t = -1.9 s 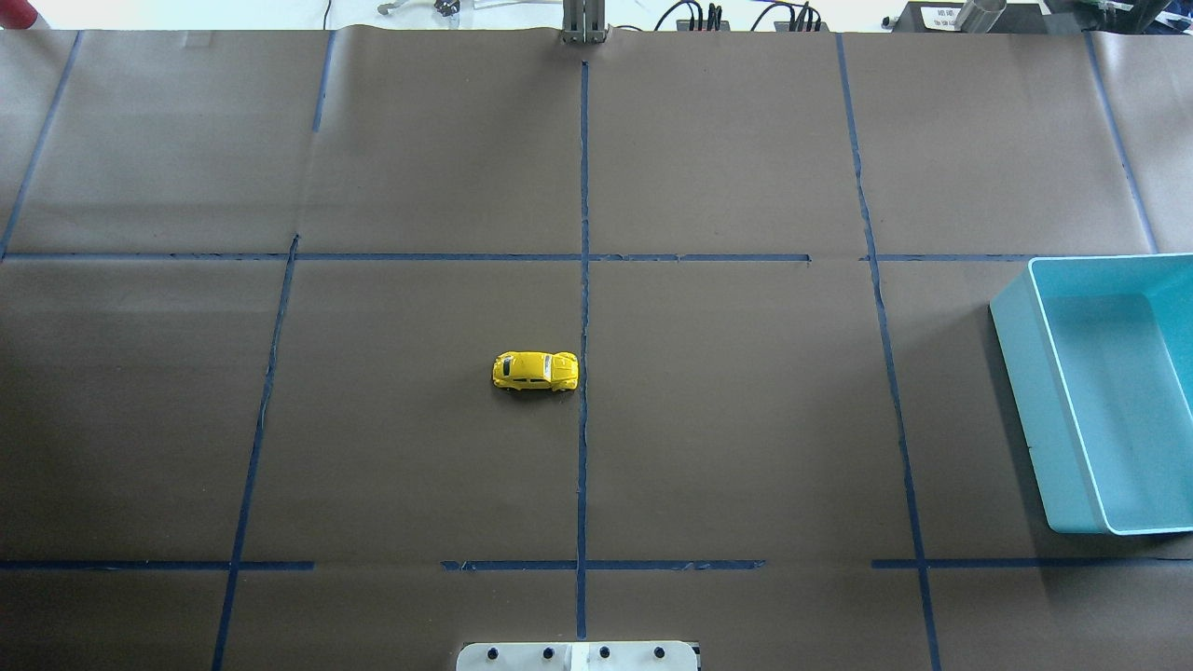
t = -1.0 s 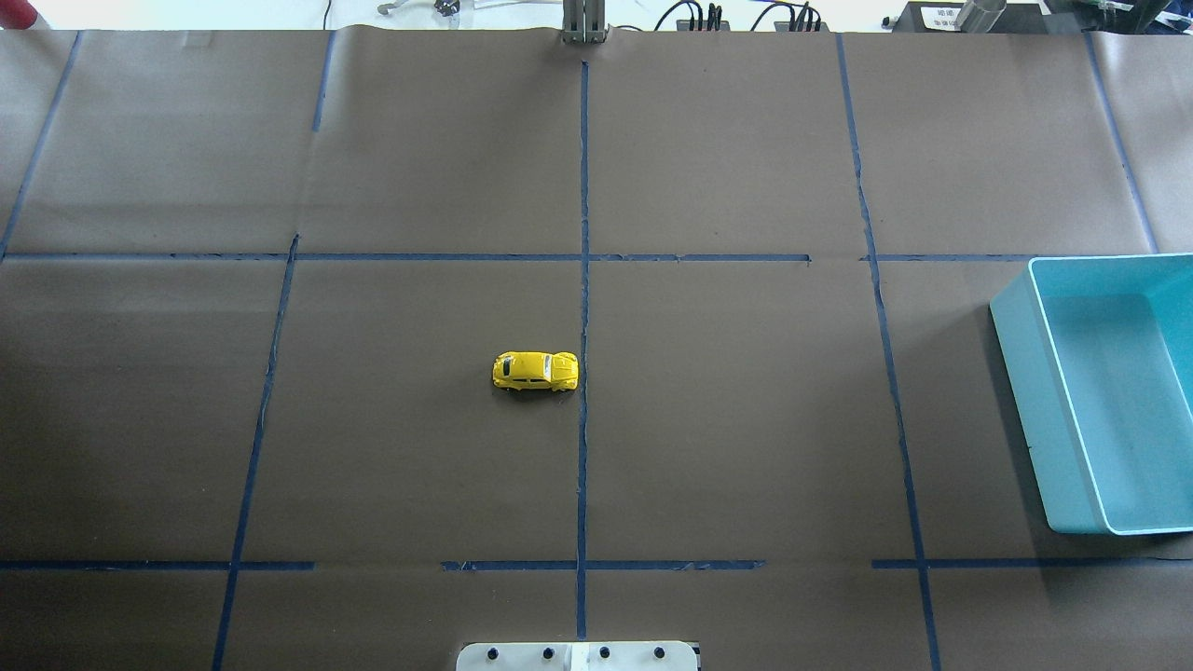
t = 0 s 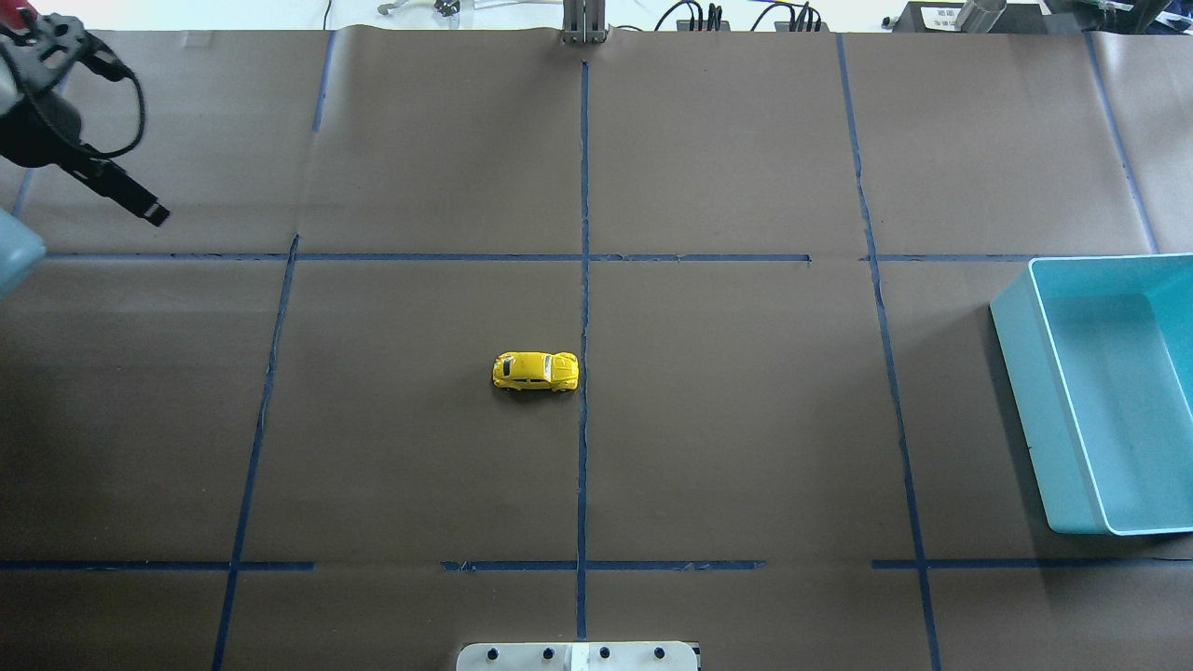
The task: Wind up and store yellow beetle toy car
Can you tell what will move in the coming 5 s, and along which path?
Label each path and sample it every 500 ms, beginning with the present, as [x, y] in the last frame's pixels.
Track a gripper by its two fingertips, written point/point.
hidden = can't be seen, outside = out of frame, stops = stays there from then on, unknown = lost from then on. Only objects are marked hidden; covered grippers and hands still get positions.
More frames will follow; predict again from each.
robot's left gripper: [112, 186]/[161, 222] [349, 251]/[378, 302] [517, 293]/[542, 353] [579, 289]/[588, 356] [586, 302]/[579, 370] [570, 313]/[560, 379] [567, 330]/[558, 396] [563, 339]/[555, 404] [560, 341]/[552, 405] [557, 348]/[550, 402] [561, 352]/[557, 388]

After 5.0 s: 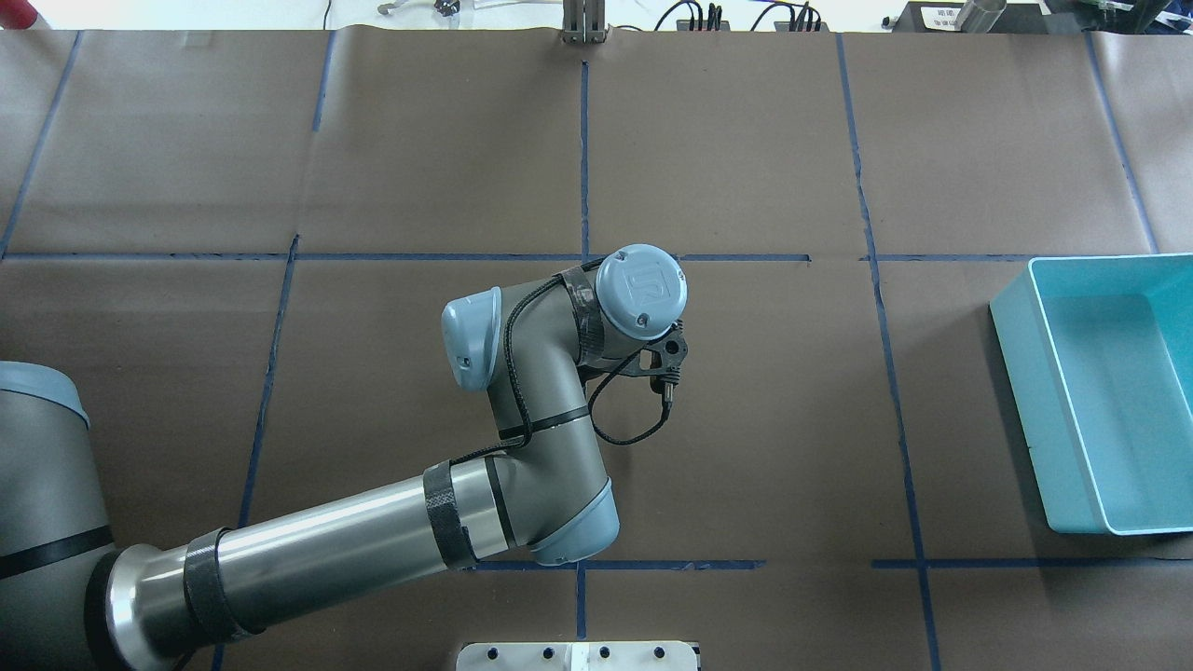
robot's left gripper: [561, 352]/[557, 388] [579, 327]/[575, 364] [599, 321]/[595, 358] [599, 320]/[596, 356] [601, 313]/[598, 350] [604, 328]/[601, 365] [609, 330]/[606, 367] [606, 331]/[603, 367] [601, 333]/[597, 369] [596, 335]/[593, 371] [589, 337]/[586, 373]

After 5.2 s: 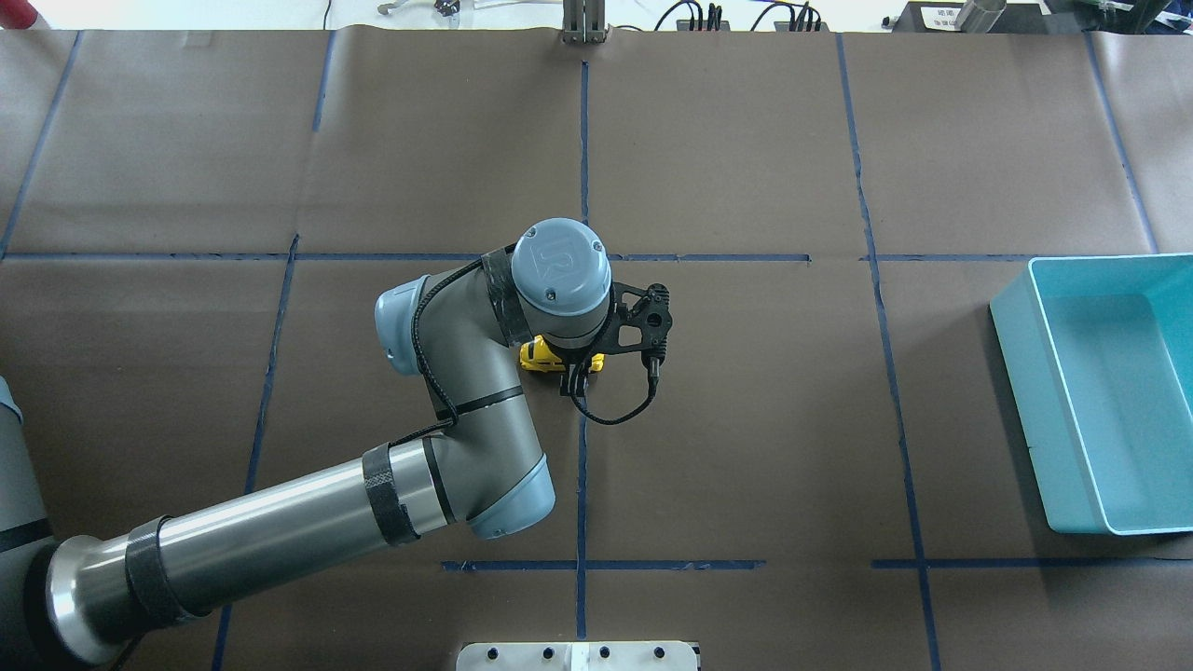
yellow beetle toy car: [561, 354] [550, 358] [536, 361] [524, 361] [513, 359] [505, 359] [515, 362] [641, 366] [766, 371] [888, 375] [932, 375]
robot's left gripper: [585, 338]/[582, 374] [574, 341]/[570, 377] [560, 344]/[556, 380] [551, 345]/[547, 380] [537, 342]/[533, 378] [530, 342]/[525, 377] [521, 344]/[516, 380] [521, 337]/[515, 385] [520, 328]/[511, 393] stops

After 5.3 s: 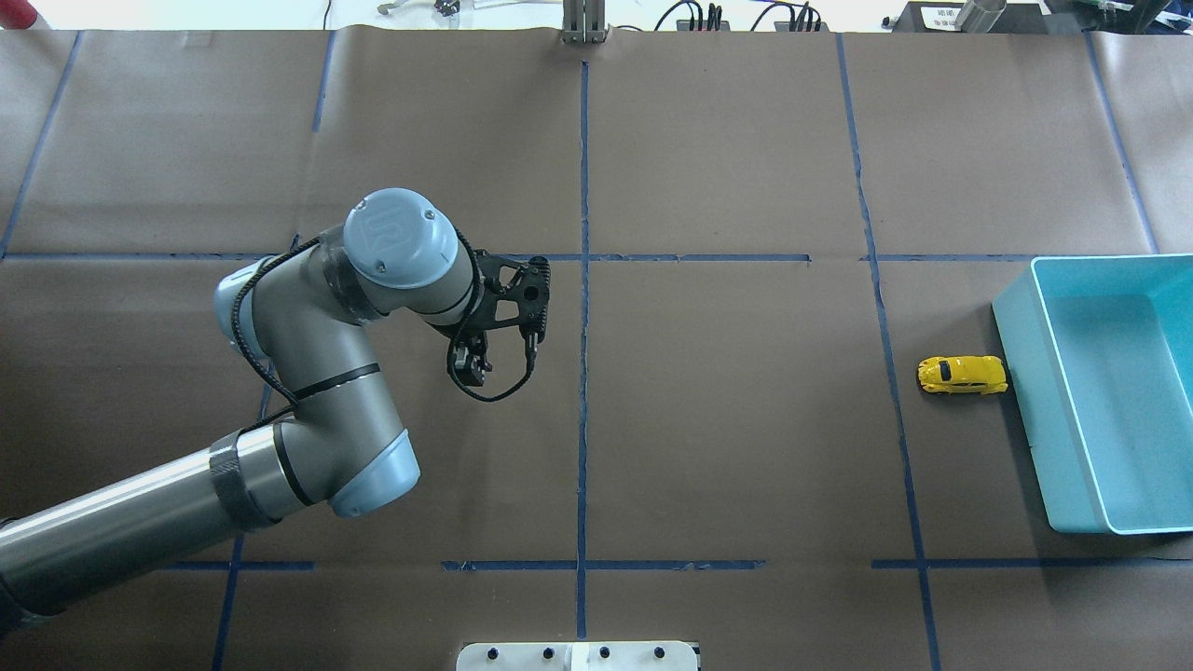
robot's left gripper: [492, 300]/[485, 366] [387, 238]/[388, 303] [171, 192]/[188, 247] outside outside outside outside outside stops
robot's right gripper: outside outside outside [1157, 278]/outside [1027, 310]/[1069, 258] [953, 371]/[965, 304] [946, 397]/[941, 327] [952, 411]/[942, 342] [962, 413]/[951, 345] [968, 415]/[956, 349] [966, 409]/[956, 355]

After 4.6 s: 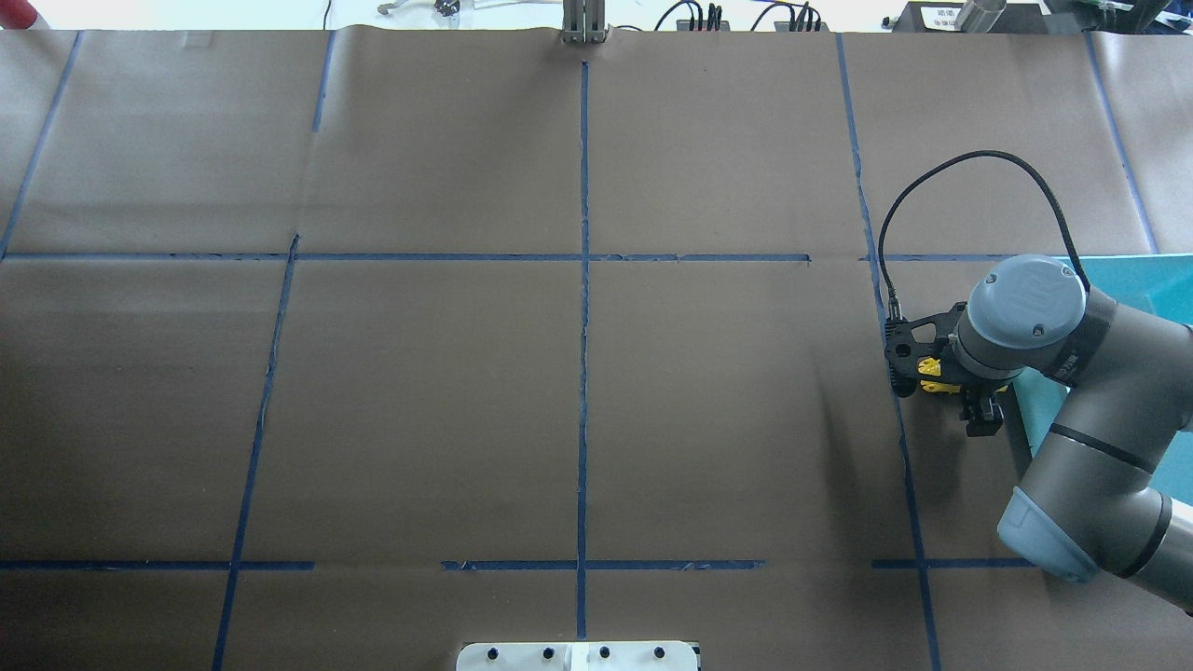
yellow beetle toy car: [962, 375] [964, 369] [980, 356] [1045, 338] [1139, 362] [1176, 382] [1181, 394] [1172, 396] [1156, 394] [1144, 394] [1137, 397]
robot's right gripper: [967, 414]/[956, 350] [965, 405]/[957, 357] [967, 373]/[961, 339] [1034, 351]/[1028, 312] [1132, 378]/[1119, 339] [1166, 396]/[1153, 360] [1173, 410]/[1161, 376] [1167, 410]/[1155, 376] [1155, 406]/[1144, 372] [1145, 406]/[1134, 373] [1139, 410]/[1127, 374]

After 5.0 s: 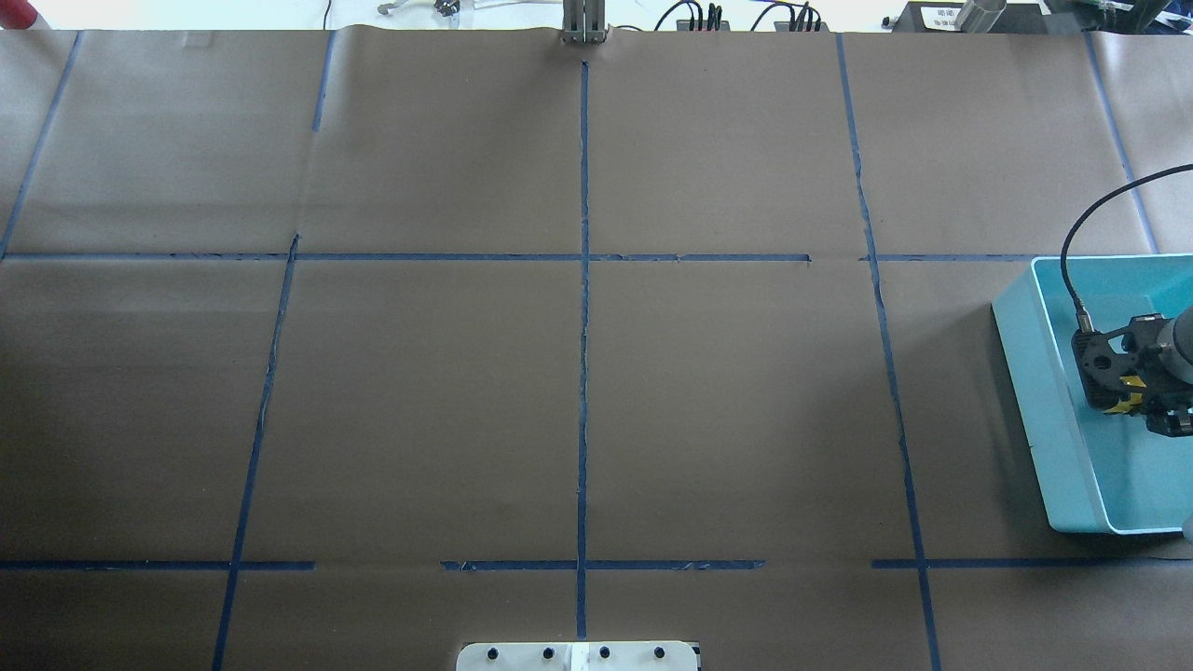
robot's right gripper: [1139, 410]/[1127, 374] [1132, 420]/[1113, 359] [1180, 395]/[1167, 322] outside outside outside outside outside outside outside outside

